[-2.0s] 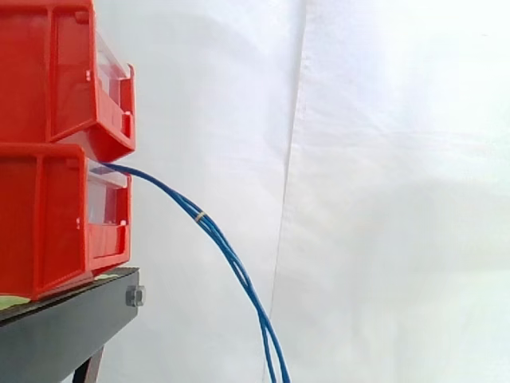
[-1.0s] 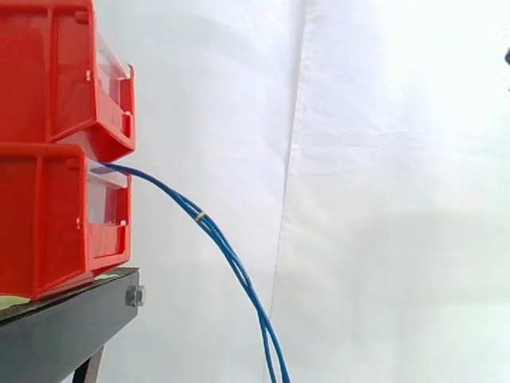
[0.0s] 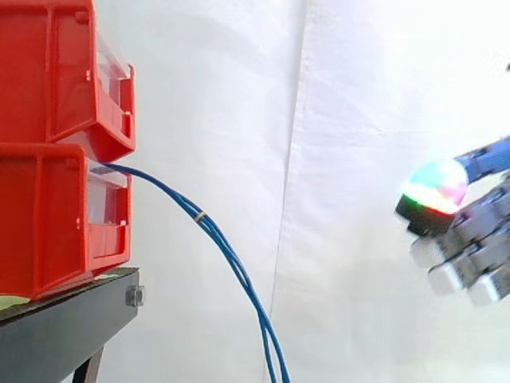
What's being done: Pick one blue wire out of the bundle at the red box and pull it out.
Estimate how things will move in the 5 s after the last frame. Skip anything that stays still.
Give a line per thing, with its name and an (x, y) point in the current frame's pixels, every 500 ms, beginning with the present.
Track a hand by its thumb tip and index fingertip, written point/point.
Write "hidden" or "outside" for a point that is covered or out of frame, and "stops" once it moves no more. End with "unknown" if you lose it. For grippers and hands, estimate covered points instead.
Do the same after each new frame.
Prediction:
blue wire: (226, 242) (226, 242) (226, 242) (225, 242) (225, 242) (225, 242) (225, 242) (225, 242) (225, 243) (220, 243) (213, 245)
blue wire bundle: (222, 245) (222, 245) (222, 245) (222, 245) (222, 245) (222, 245) (222, 245) (222, 245) (222, 245) (217, 246) (209, 247)
five-fingered robot hand: (508, 112)/(419, 193) (429, 135)/(353, 209) (351, 158)/(286, 225) (294, 179)/(234, 244) (279, 197)/(214, 264) (239, 220)/(172, 287) (224, 230)/(161, 298) (237, 229)/(179, 299) (245, 216)/(193, 282) (236, 197)/(184, 255) (217, 181)/(163, 230)

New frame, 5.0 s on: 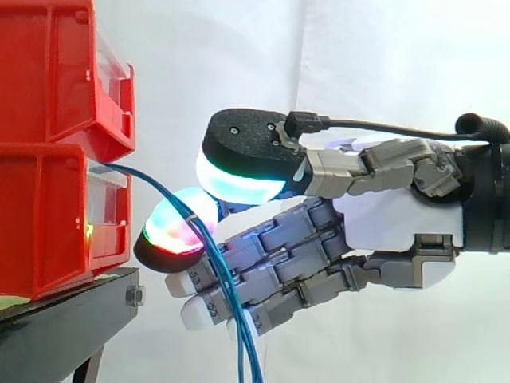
blue wire: (213, 245) (221, 243) (229, 241) (227, 244) (224, 246) (229, 244) (229, 247) (218, 252) (212, 255) stops
blue wire bundle: (209, 247) (217, 246) (225, 244) (221, 248) (218, 250) (222, 247) (221, 248) (212, 253) (207, 256) stops
five-fingered robot hand: (217, 181)/(163, 230) (218, 197)/(171, 239) (221, 213)/(185, 246) (224, 229)/(194, 259) (225, 234)/(195, 263) (227, 227)/(201, 264) (229, 230)/(206, 273) (227, 244)/(206, 282) (221, 247)/(200, 287) (213, 239)/(189, 290) (211, 248)/(189, 296)

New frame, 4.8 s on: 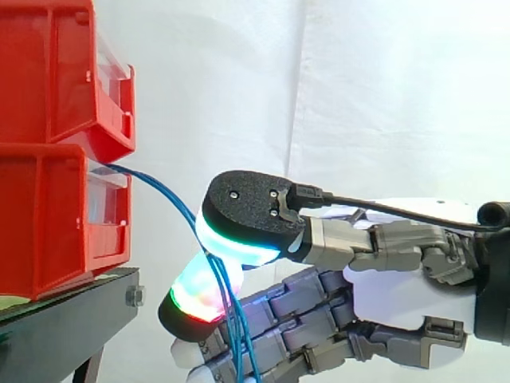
blue wire: (214, 255) (215, 255) (219, 252) (224, 247) (257, 232) (272, 221) (251, 232) (222, 248) stops
blue wire bundle: (209, 256) (210, 256) (213, 254) (217, 250) (252, 235) (266, 224) (243, 235) (211, 252) (216, 251) stops
five-fingered robot hand: (211, 239)/(188, 295) (210, 260)/(190, 297) (206, 246)/(185, 280) (206, 231)/(182, 265) (239, 215)/(212, 246) (253, 203)/(226, 230) (255, 192)/(227, 226) (255, 183)/(226, 224) (245, 202)/(213, 249) (235, 215)/(200, 266) (229, 207)/(193, 258)

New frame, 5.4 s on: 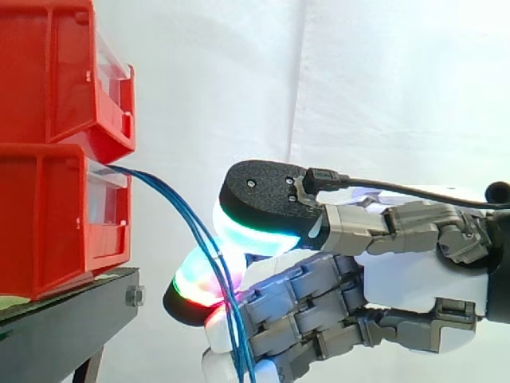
blue wire: (218, 251) (216, 250) (213, 251) (213, 252) (219, 251) (225, 249) (223, 248) (219, 249) (227, 248) (236, 247) (244, 244)
blue wire bundle: (210, 254) (209, 253) (206, 255) (206, 255) (211, 253) (216, 252) (215, 251) (213, 251) (220, 251) (227, 251) (231, 249)
five-fingered robot hand: (229, 230)/(190, 280) (228, 233)/(188, 277) (227, 244)/(184, 281) (231, 251)/(186, 284) (227, 263)/(180, 296) (219, 251)/(178, 294) (217, 243)/(179, 282) (217, 254)/(179, 271) (229, 254)/(198, 283) (244, 260)/(213, 289) (257, 264)/(222, 285)

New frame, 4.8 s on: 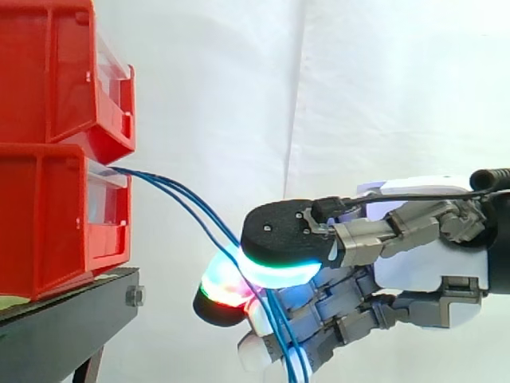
blue wire: (241, 246) (250, 243) (270, 233) (281, 230) (281, 223) (284, 217) (295, 214) (296, 212) (302, 203) (315, 184) (318, 189)
blue wire bundle: (230, 250) (231, 248) (240, 242) (244, 241) (243, 241) (235, 242) (226, 242) stops
five-fingered robot hand: (255, 270)/(215, 283) (261, 256)/(233, 287) (259, 221)/(243, 263) (260, 219)/(243, 249) (264, 228)/(239, 236) (265, 216)/(240, 229) (261, 188)/(245, 226) (260, 184)/(250, 223) (265, 177)/(256, 214) (289, 166)/(281, 201) (294, 172)/(286, 207)

